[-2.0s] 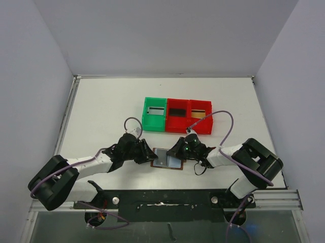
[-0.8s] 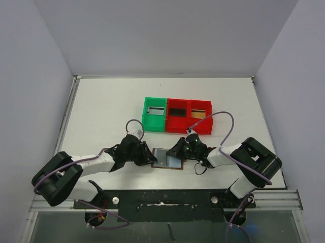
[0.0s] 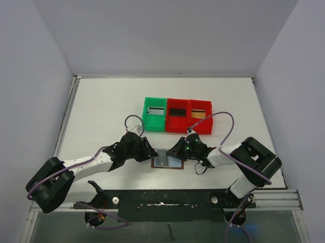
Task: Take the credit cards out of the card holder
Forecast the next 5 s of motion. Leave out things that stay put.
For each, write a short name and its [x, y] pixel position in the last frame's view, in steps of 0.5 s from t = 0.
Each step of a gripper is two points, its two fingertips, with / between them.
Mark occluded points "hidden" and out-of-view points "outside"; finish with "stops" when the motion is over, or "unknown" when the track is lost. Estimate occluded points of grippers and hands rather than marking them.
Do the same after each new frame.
black credit card: [161, 157] [161, 157] [161, 157] [161, 157] [161, 157] [163, 156] [165, 157] [168, 157] [169, 158] [177, 158] [178, 158]
robot's left gripper: [155, 156]/[158, 155] [157, 158]/[160, 157] [156, 157]/[159, 156] [156, 159]/[159, 158] [158, 159]/[160, 158] [160, 158]/[161, 157] [163, 155]/[165, 155] [165, 157]/[167, 157] [168, 158]/[170, 157] [176, 157]/[181, 157] [169, 153]/[175, 153]
robot's right gripper: [168, 153]/[168, 153] [168, 153]/[168, 153] [168, 153]/[168, 153] [168, 153]/[168, 153] [168, 153]/[168, 153] [168, 153]/[168, 153] [167, 153]/[168, 153] [168, 151]/[172, 154] [173, 149]/[179, 152] [192, 145]/[198, 149] [189, 148]/[195, 152]

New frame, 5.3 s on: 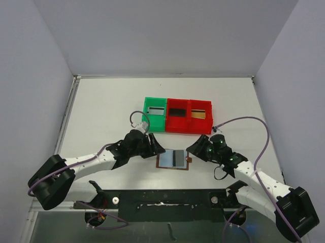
robot's left gripper: [159, 152]/[165, 151] [161, 154]/[166, 152] [167, 155]/[172, 154] [171, 158]/[174, 157] [175, 156]/[176, 156] [173, 157]/[175, 156] stops
robot's right gripper: [187, 150]/[191, 153] [177, 150]/[180, 151] [182, 156]/[184, 157] [183, 155]/[185, 156] [184, 155]/[185, 156] [184, 155]/[185, 156] [184, 155]/[185, 156] [184, 155]/[185, 156] [183, 155]/[184, 156] stops

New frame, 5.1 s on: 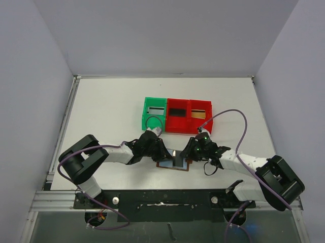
black credit card: [178, 158] [177, 158] [177, 158] [176, 158] [175, 157] [171, 153] [166, 147] [166, 145] stops
robot's left gripper: [173, 158]/[173, 158] [175, 159]/[175, 159] [173, 158]/[173, 158] [173, 158]/[173, 158] [174, 157]/[174, 157] [169, 153]/[169, 153] [161, 149]/[161, 149] [163, 146]/[163, 146] stops
robot's right gripper: [181, 155]/[183, 156] [180, 155]/[182, 156] [181, 155]/[183, 156] [178, 154]/[180, 155] [177, 155]/[179, 156] [180, 155]/[182, 156] [179, 145]/[187, 148] [173, 141]/[179, 142] [170, 142]/[172, 142] [168, 142]/[168, 142] [169, 143]/[169, 143]

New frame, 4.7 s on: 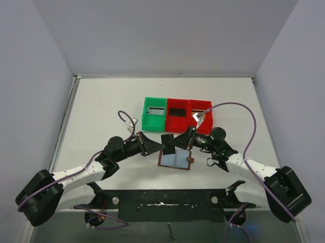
black credit card: [168, 144] [167, 144] [169, 141] [180, 122] [178, 117] [176, 112] [177, 112] hidden hidden hidden hidden
robot's left gripper: [165, 146]/[165, 146] [164, 146]/[164, 146] [159, 145]/[161, 144] [145, 145]/[152, 142] [138, 146]/[147, 143] [135, 147]/[145, 144] [134, 147]/[144, 144] stops
robot's right gripper: [168, 142]/[168, 142] [169, 143]/[169, 143] [170, 142]/[170, 142] [182, 121]/[182, 121] [180, 113]/[180, 113] [177, 107]/[177, 107] [178, 110]/[178, 110] [179, 110]/[179, 110] [179, 109]/[179, 109] [179, 112]/[180, 109] [181, 112]/[181, 108]

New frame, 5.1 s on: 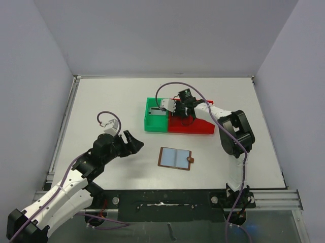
robot's left gripper: [133, 146]/[143, 143] [134, 146]/[144, 144] [135, 148]/[145, 146] [137, 150]/[147, 148] [140, 151]/[149, 149] [139, 149]/[148, 146] [136, 144]/[144, 141] [135, 145]/[144, 141] [135, 145]/[144, 141] [140, 149]/[148, 146] [153, 158]/[160, 156]
robot's right gripper: [181, 112]/[181, 108] [180, 114]/[180, 110] [179, 113]/[180, 108] [180, 114]/[181, 107] [178, 114]/[181, 105] [179, 98]/[190, 91] [166, 139]/[179, 138] [165, 148]/[176, 149] [163, 152]/[174, 152] [166, 152]/[172, 152] [165, 150]/[171, 151]

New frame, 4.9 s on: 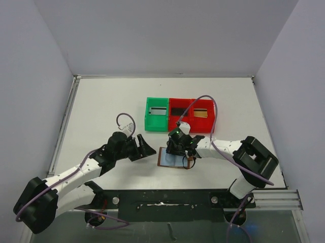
brown card holder: [174, 158] [173, 157] [172, 157] [172, 157] [171, 157] [170, 158] [170, 158] [170, 157] [168, 159] stops
robot's left gripper: [148, 155]/[156, 152] [155, 160]/[162, 157] [158, 158]/[163, 157] [164, 158]/[166, 157] [163, 159]/[163, 159] [162, 159]/[163, 158] [161, 156]/[165, 155] [163, 155]/[164, 155] [165, 158]/[165, 158] [164, 159]/[164, 159] [162, 160]/[162, 160]
robot's right gripper: [167, 151]/[171, 152] [164, 150]/[170, 151] [164, 149]/[170, 151] [163, 149]/[169, 151] [163, 148]/[173, 151] [174, 158]/[183, 162] [175, 160]/[183, 163] [177, 160]/[184, 163] [177, 159]/[180, 161] [171, 157]/[172, 158] [171, 159]/[174, 160]

